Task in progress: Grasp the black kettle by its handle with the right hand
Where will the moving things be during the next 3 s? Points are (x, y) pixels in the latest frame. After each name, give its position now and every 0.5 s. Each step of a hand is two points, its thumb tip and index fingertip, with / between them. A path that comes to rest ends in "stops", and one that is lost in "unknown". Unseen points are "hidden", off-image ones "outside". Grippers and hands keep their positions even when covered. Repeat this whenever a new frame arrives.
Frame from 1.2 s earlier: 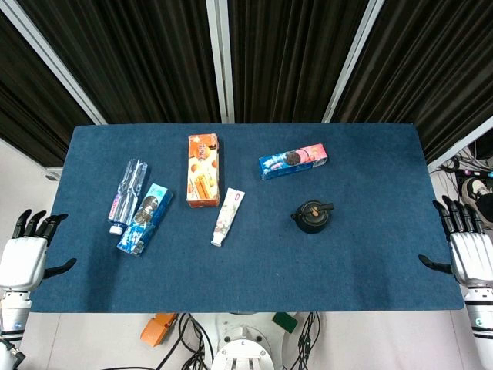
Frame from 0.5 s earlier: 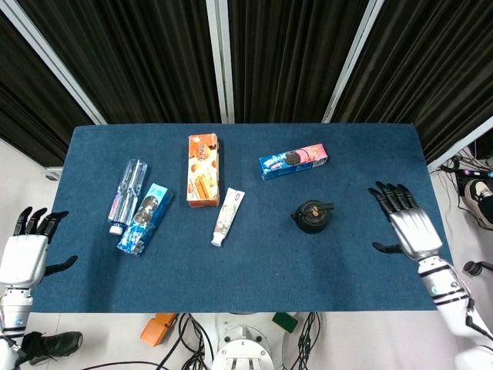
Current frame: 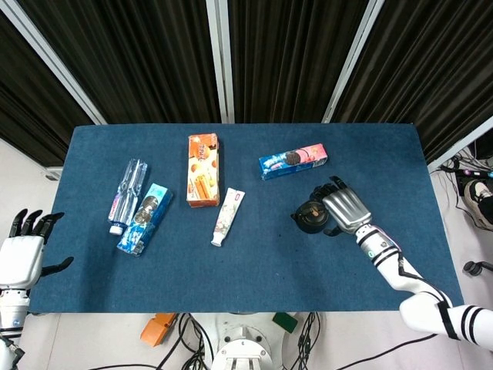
right robot hand: (324, 231)/(311, 195) (321, 233)/(310, 200) (317, 235)/(312, 203) (314, 238)/(313, 205) (311, 237)/(313, 205) (300, 218)/(312, 200) (300, 211)/(314, 201)

